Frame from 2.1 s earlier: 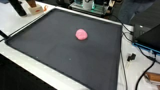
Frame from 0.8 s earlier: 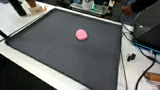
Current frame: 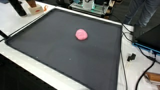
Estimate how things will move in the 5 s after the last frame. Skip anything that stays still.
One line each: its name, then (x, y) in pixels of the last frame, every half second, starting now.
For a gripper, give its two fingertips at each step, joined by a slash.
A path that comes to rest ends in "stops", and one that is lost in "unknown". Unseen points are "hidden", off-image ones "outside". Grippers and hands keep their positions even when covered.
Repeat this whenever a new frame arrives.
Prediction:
teal measuring spoon: (78, 1) (77, 1) (77, 1) (77, 4) (77, 8) (76, 17) (75, 26) (74, 30) (74, 31) (74, 31) (76, 28)
gripper: outside outside outside outside (71, 1)/outside (70, 12)/(74, 8) (70, 21)/(73, 18) (69, 25)/(72, 22) (69, 26)/(72, 23) (69, 26)/(72, 23) (70, 23)/(73, 20)

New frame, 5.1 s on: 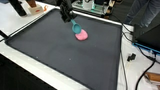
teal measuring spoon: (76, 27) (76, 25) (76, 22) (77, 19) (79, 17) (78, 17) (76, 17) (74, 17) (73, 18) (72, 19) (71, 20)
gripper: (70, 22)/(73, 19) (70, 18)/(75, 16) (71, 16)/(76, 16) (74, 12)/(79, 12) (75, 10)/(81, 10) (75, 9)/(81, 11) (77, 7)/(83, 12) (76, 8)/(80, 14) (75, 12)/(78, 18) (74, 15)/(77, 22) (74, 17)/(75, 23)

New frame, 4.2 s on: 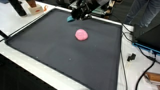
teal measuring spoon: (72, 19) (72, 20) (71, 21) (70, 22) (69, 22) (69, 22) (69, 21) (70, 20) (73, 17) (75, 14) (76, 11)
gripper: (74, 13)/(77, 19) (74, 16)/(76, 22) (73, 18)/(75, 24) (73, 19)/(74, 25) (72, 19)/(73, 25) (70, 19)/(71, 25) (69, 19)/(72, 25) (70, 15)/(74, 21) (71, 10)/(75, 15) (72, 6)/(77, 10) (73, 1)/(78, 5)

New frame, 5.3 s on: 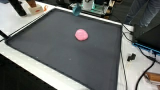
teal measuring spoon: (77, 10) (78, 10) (80, 11) (80, 15) (84, 16) (82, 23) (81, 27) (81, 29) (81, 31) stops
gripper: outside/(79, 3) outside/(79, 3) (76, 2)/(81, 4) (74, 8)/(80, 8) (76, 12)/(82, 9) (75, 20)/(79, 16) (74, 24)/(78, 20) (74, 26)/(78, 23) (74, 28)/(77, 25) stops

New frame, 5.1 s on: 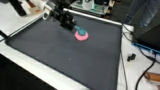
teal measuring spoon: (81, 31) (81, 31) (80, 32) (80, 32) (80, 32) (80, 32) (81, 32) (81, 32) (81, 31) (82, 28) (81, 23)
gripper: (73, 29)/(76, 25) (73, 30)/(76, 26) (73, 31)/(75, 27) (73, 31)/(75, 28) (73, 31)/(75, 28) (73, 31)/(75, 28) (73, 31)/(75, 27) (74, 30)/(77, 27) (74, 29)/(78, 26) (75, 24)/(80, 21) (75, 18)/(81, 16)

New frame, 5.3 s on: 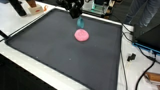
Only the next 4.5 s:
teal measuring spoon: (80, 22) (78, 21) (76, 20) (76, 20) (74, 19) (72, 18) (71, 17) (71, 16) (70, 16) (69, 17)
gripper: (75, 16)/(81, 14) (73, 14)/(79, 14) (72, 13)/(79, 13) (72, 13)/(79, 13) (70, 12)/(77, 13) (70, 9)/(76, 13) (71, 10)/(76, 16) (72, 11)/(76, 18) (72, 12)/(74, 18) (71, 13)/(72, 20)

